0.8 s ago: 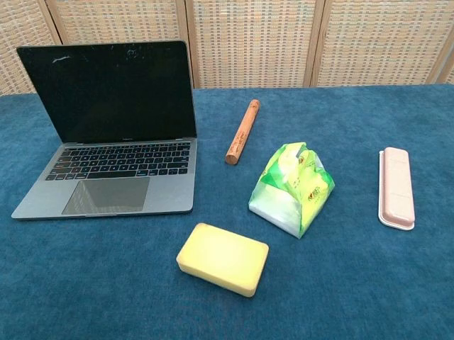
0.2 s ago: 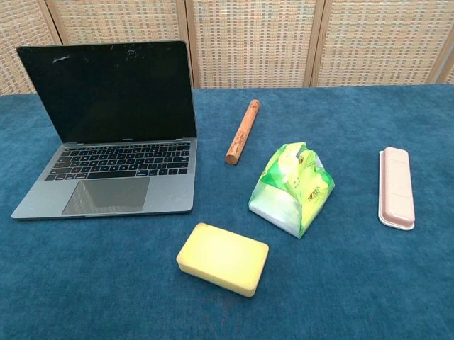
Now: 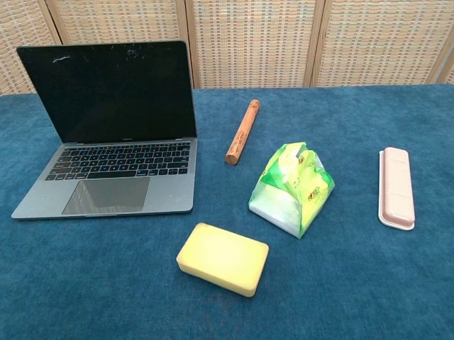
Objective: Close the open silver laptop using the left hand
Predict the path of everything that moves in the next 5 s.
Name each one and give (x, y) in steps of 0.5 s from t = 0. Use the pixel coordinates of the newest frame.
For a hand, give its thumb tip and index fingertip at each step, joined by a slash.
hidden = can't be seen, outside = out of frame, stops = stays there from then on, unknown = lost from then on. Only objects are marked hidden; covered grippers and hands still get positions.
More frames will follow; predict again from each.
silver laptop: (113, 130) (113, 130) (113, 130) (113, 130) (113, 130) (113, 130) (113, 130) (113, 130) (112, 131) (110, 135) (108, 142)
left robot hand: outside outside outside outside outside (31, 33)/(63, 5) (54, 43)/(84, 24) (64, 45)/(96, 38) (59, 41)/(89, 47) (57, 31)/(89, 55) (57, 43)/(85, 73)

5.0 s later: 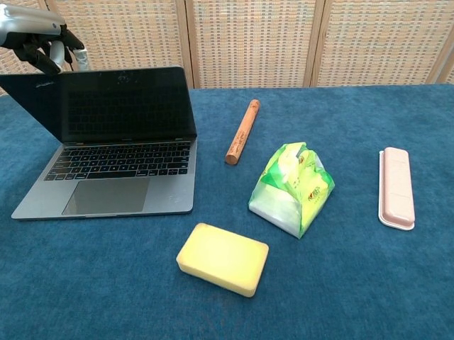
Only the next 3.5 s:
silver laptop: (108, 142) (107, 149) (107, 161) (111, 177) stops
left robot hand: (57, 43)/(85, 73) (58, 54)/(83, 88) (55, 76)/(81, 111) (63, 115)/(85, 147) (72, 151)/(90, 180) (77, 168)/(92, 195) (57, 125)/(77, 137) outside

